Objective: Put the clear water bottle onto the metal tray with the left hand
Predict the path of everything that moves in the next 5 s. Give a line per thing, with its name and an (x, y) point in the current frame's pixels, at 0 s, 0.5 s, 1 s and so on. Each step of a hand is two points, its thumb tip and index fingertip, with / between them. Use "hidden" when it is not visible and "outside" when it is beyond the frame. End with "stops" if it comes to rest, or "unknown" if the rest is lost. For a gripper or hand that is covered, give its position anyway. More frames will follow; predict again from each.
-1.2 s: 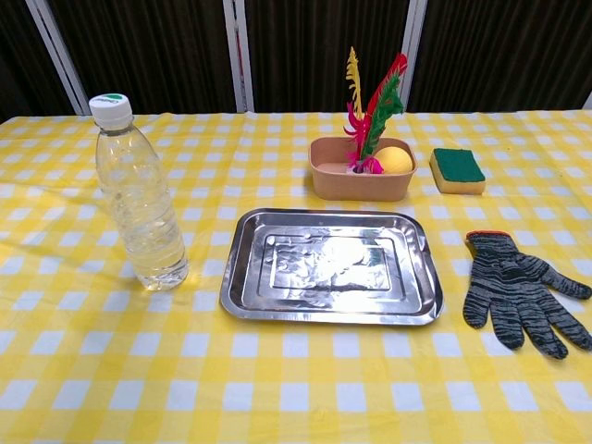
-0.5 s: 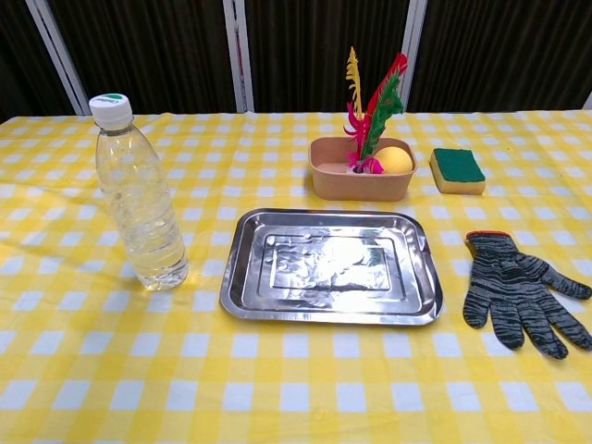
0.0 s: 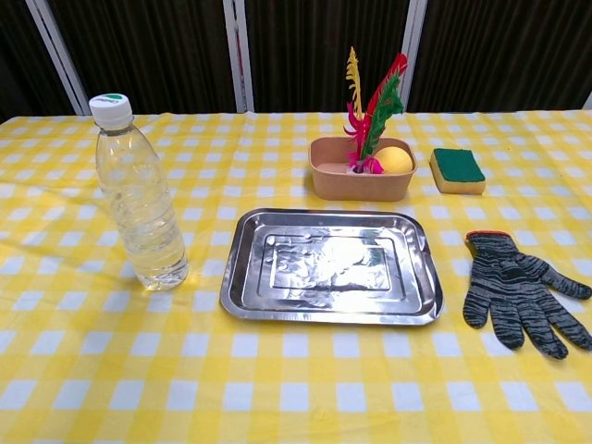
clear water bottle: (141, 197) (141, 197) (142, 198) (146, 197) (170, 123) (224, 21) (219, 50) (197, 113) (227, 0) (169, 62) (186, 121)
left robot hand: outside (71, 249)/(86, 152) (142, 240)/(148, 165) (162, 230)/(170, 185) (190, 158)/(201, 120) outside outside (216, 142)/(231, 114) outside (161, 134)/(182, 107) (205, 153)/(220, 121)

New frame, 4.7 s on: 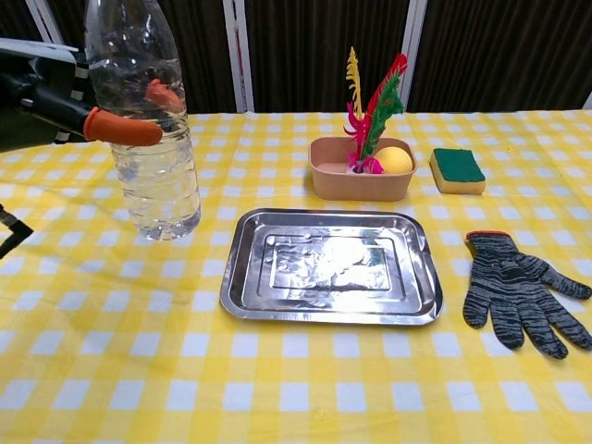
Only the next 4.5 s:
clear water bottle: (144, 104) (215, 132) (149, 107) (87, 106) (164, 119) (269, 141) (297, 173) (311, 196) stops
left robot hand: (161, 134)/(182, 107) (235, 166)/(245, 130) (172, 146)/(182, 109) (110, 144)/(124, 107) (185, 158)/(193, 121) (290, 180)/(287, 143) (316, 207)/(313, 171) (334, 256)/(327, 194) (307, 246)/(299, 160) (16, 200)/(28, 85)

